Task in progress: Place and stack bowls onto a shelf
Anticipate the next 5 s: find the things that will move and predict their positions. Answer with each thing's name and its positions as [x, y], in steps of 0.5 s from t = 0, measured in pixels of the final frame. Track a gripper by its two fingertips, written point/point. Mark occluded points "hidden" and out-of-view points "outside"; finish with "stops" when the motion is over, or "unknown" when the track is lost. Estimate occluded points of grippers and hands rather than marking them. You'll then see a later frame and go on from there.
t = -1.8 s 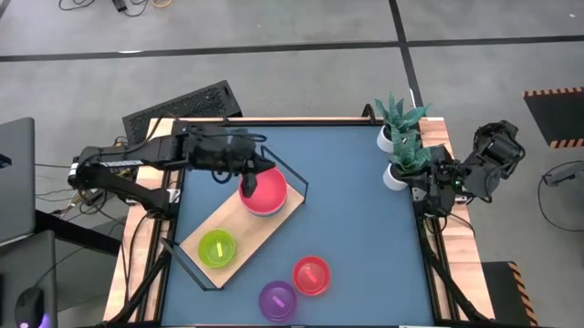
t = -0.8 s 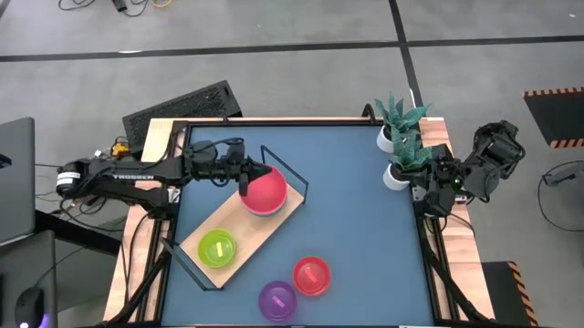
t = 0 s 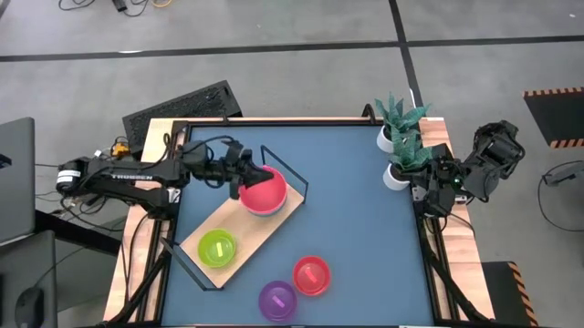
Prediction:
robot's left gripper: [273, 176]/[273, 176] [287, 207]/[286, 210] [302, 239]/[301, 247] [297, 254]/[297, 263] [300, 262]/[300, 271] [306, 261]/[307, 268] [307, 262]/[309, 267] [313, 263]/[314, 269] [309, 255]/[312, 264] [307, 259]/[310, 268] [304, 259]/[307, 268]

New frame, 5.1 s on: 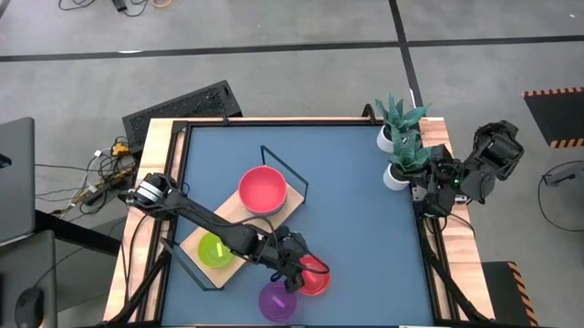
small red bowl: [311, 275] [311, 275] [311, 275] [312, 276] [313, 277] [313, 279] [316, 275] [312, 269] [279, 262] [228, 247] [224, 250]
robot's left gripper: [304, 257]/[307, 266] [300, 256]/[303, 265] [299, 257]/[302, 266] [302, 260]/[305, 269] [300, 266]/[304, 275] [303, 264]/[304, 267] [310, 260]/[310, 260] [312, 254]/[312, 254] [275, 245]/[275, 245] [222, 230]/[222, 230] [219, 234]/[219, 234]

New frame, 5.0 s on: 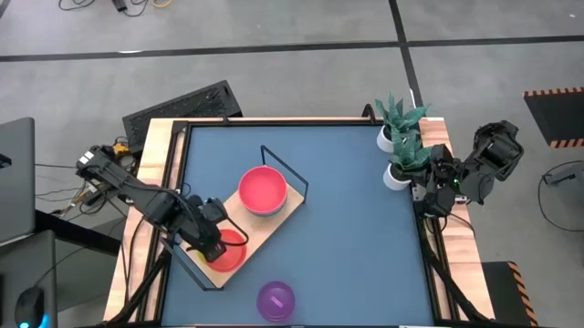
robot's left gripper: [219, 234]/[219, 234] [209, 232]/[209, 232] [211, 228]/[211, 228] [211, 227]/[211, 227] [210, 228]/[210, 228] [209, 228]/[209, 228] [209, 228]/[209, 228] [208, 225]/[212, 231] [210, 223]/[214, 227] [208, 231]/[208, 231] [226, 238]/[226, 238]

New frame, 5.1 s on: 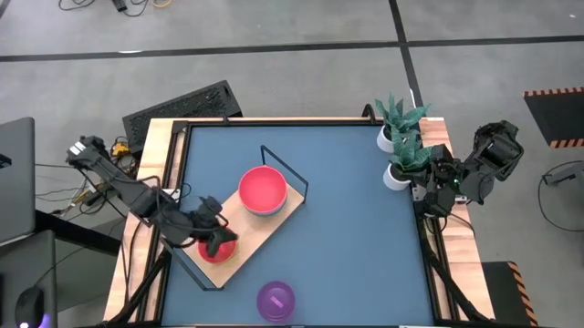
small purple bowl: [276, 301] [276, 301] [276, 301] [276, 301] [276, 301] [276, 301] [278, 297] [287, 293] [293, 291] [286, 288] [274, 279]
robot's left gripper: [238, 237]/[238, 237] [291, 239]/[291, 244] [303, 268]/[304, 278] [287, 282]/[288, 291] [274, 279]/[275, 288] [274, 281]/[275, 289] [276, 284]/[276, 284] [286, 278]/[286, 278] [289, 274]/[289, 274] [286, 271]/[286, 271] [274, 257]/[274, 257]

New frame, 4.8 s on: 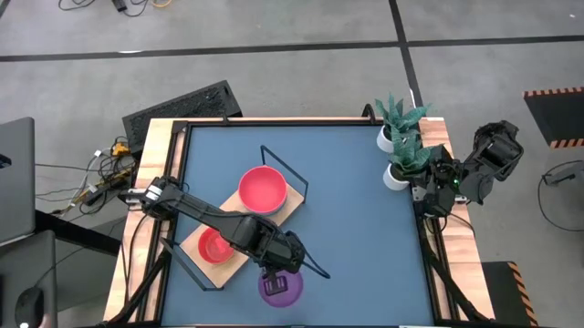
small purple bowl: [280, 285] [266, 270] [236, 246] [222, 238] [219, 240] stops
robot's left gripper: [279, 266]/[279, 266] [264, 248]/[264, 248] [230, 229]/[230, 229] [208, 228]/[208, 228] [207, 231]/[207, 231] [209, 232]/[210, 233] [210, 227]/[217, 234] [222, 217]/[227, 224] [230, 207]/[234, 213] [227, 201]/[227, 211] [208, 195]/[201, 204]
robot's right gripper: [403, 177]/[404, 174] [403, 177]/[404, 174] [403, 176]/[404, 173] [403, 176]/[404, 173] [403, 176]/[404, 173] [403, 176]/[404, 173] [403, 176]/[404, 173] [403, 176]/[404, 173] [403, 180]/[404, 177] [406, 172]/[405, 169] [421, 156]/[419, 152]

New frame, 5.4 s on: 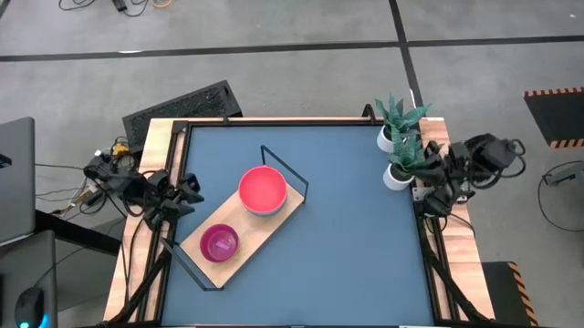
robot's left gripper: [201, 200]/[192, 209] [202, 207]/[193, 217] [215, 209]/[208, 219] [220, 208]/[215, 218] [221, 208]/[218, 218] [223, 201]/[222, 212] [215, 226]/[208, 237] [218, 225]/[213, 236] stops
robot's right gripper: [411, 172]/[409, 168] [404, 205]/[401, 201] [393, 216]/[390, 212] [376, 213]/[375, 209] [374, 212]/[373, 208] [373, 209]/[372, 205] [371, 210]/[370, 206] stops

